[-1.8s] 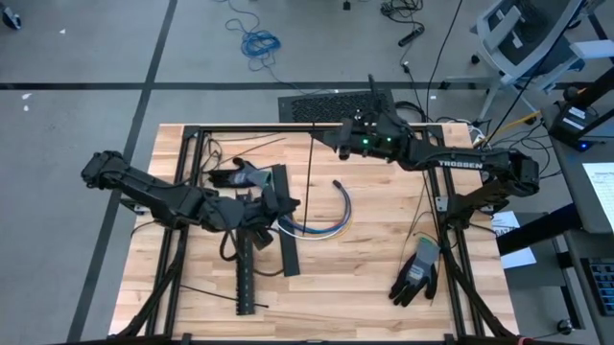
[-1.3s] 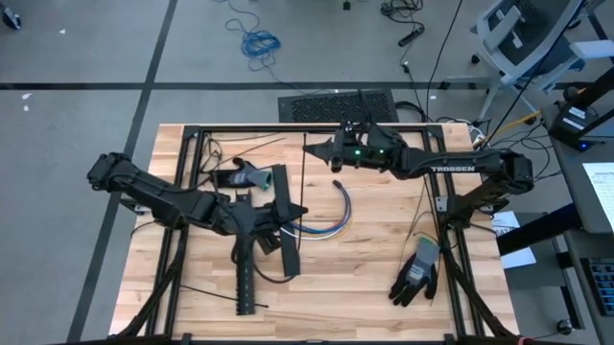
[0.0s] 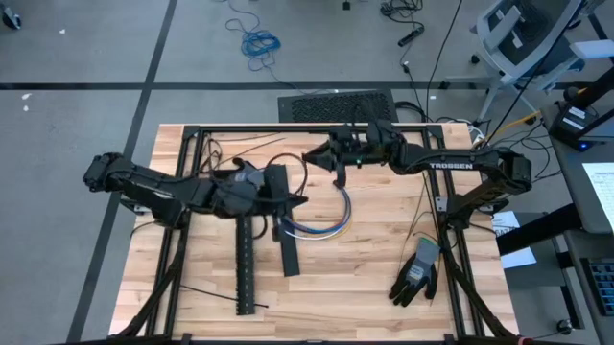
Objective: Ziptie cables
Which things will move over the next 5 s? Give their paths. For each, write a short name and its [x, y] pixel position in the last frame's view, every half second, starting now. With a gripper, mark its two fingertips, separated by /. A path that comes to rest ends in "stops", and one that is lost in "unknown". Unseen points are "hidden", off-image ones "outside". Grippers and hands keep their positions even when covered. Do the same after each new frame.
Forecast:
robot's left gripper: [308, 200]/[308, 200] [316, 187]/[316, 187] [316, 186]/[316, 186] [315, 179]/[315, 179] stops

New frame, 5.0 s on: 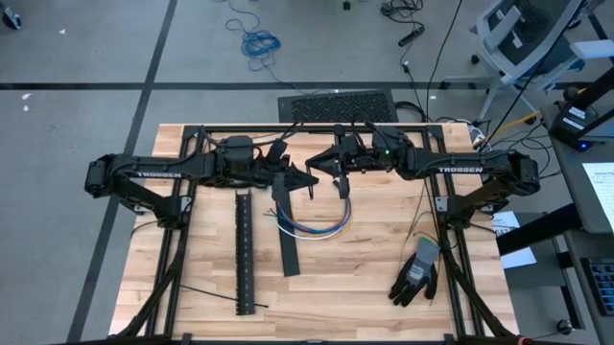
black zip tie: [310, 181] [310, 181] [308, 180] [308, 178] [308, 179] [309, 183] [309, 183] [309, 178] [312, 169] [315, 160] [316, 168]
robot's left gripper: [318, 182]/[318, 182] [316, 175]/[316, 175] [313, 169]/[313, 169] [313, 165]/[313, 167] [313, 167]/[313, 173] [313, 171]/[312, 176] [313, 171]/[312, 175] [313, 169]/[313, 169] [310, 188]/[310, 188] [292, 234]/[290, 238] [296, 187]/[296, 199]
robot's right gripper: [306, 162]/[306, 162] [306, 166]/[306, 166] [306, 169]/[306, 169] [306, 169]/[306, 169] [306, 169]/[306, 169] [306, 167]/[306, 167] [306, 167]/[306, 167] [306, 161]/[306, 161] [307, 149]/[307, 149] [313, 127]/[313, 127] [318, 128]/[318, 128]

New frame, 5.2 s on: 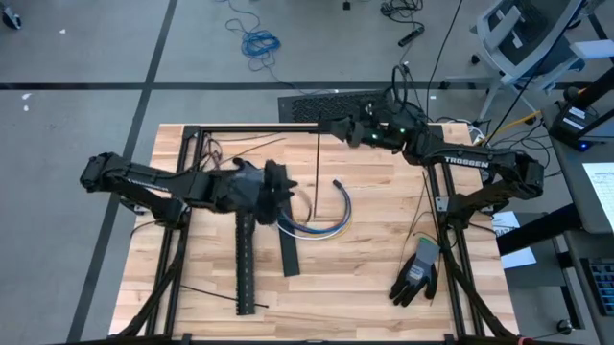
black zip tie: [318, 168] [311, 173] stops
robot's left gripper: [297, 185]/[294, 193] [306, 190]/[303, 196] [315, 203]/[311, 208] [313, 211]/[311, 214] [314, 191]/[314, 191] [316, 191]/[316, 191] [315, 186]/[315, 186] stops
robot's right gripper: [319, 121]/[319, 121] [312, 129]/[312, 129] [312, 130]/[312, 130] [313, 127]/[313, 127] [309, 143]/[309, 143] [308, 156]/[308, 156] stops

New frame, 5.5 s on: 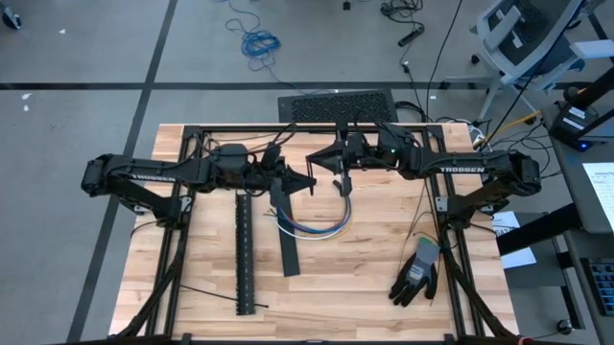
robot's left gripper: [316, 182]/[316, 182] [316, 183]/[316, 183] [316, 183]/[316, 183] [316, 182]/[316, 182] [316, 178]/[316, 178] [316, 172]/[316, 172] [312, 166]/[312, 166] [312, 167]/[312, 169] [312, 166]/[312, 170] [312, 172]/[311, 176] [312, 170]/[312, 175]
robot's right gripper: [308, 156]/[308, 156] [308, 154]/[308, 154] [307, 160]/[307, 160] [307, 163]/[307, 163] stops

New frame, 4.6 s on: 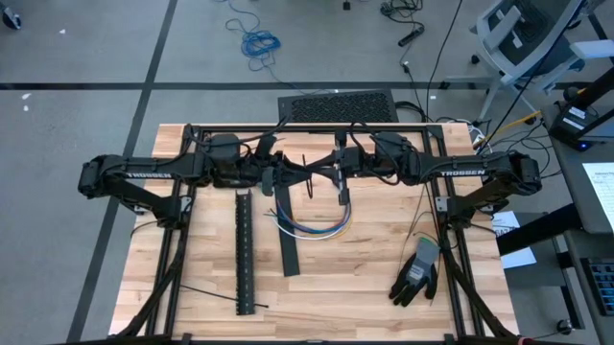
robot's left gripper: [312, 172]/[311, 177] [312, 169]/[312, 175] [312, 167]/[311, 172] [312, 168]/[311, 174] [307, 172]/[306, 180] [290, 148]/[291, 157] [308, 155]/[307, 162] [307, 155]/[306, 161] [307, 156]/[307, 157] [307, 150]/[307, 150] [301, 137]/[301, 137]

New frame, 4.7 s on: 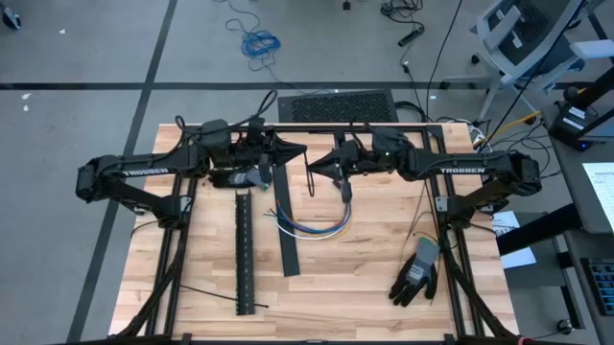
black zip tie: [309, 173] [305, 165] [306, 162] [312, 164] [358, 160] [372, 175] [369, 166] [376, 158] stops
robot's left gripper: [306, 148]/[306, 148] [295, 127]/[295, 127] [289, 123]/[289, 124] [298, 142]/[297, 148] [286, 138]/[285, 146] [290, 153]/[291, 162] [321, 185]/[324, 193] [345, 185]/[348, 194] [340, 185]/[348, 189] [347, 175]/[356, 175] [352, 192]/[361, 191]
robot's right gripper: [307, 169]/[307, 169] [310, 177]/[310, 177] [309, 175]/[309, 175] [313, 165]/[313, 165] [380, 167]/[380, 167] [389, 207]/[389, 207] [378, 185]/[378, 185] [385, 174]/[385, 174] [384, 172]/[384, 172] stops

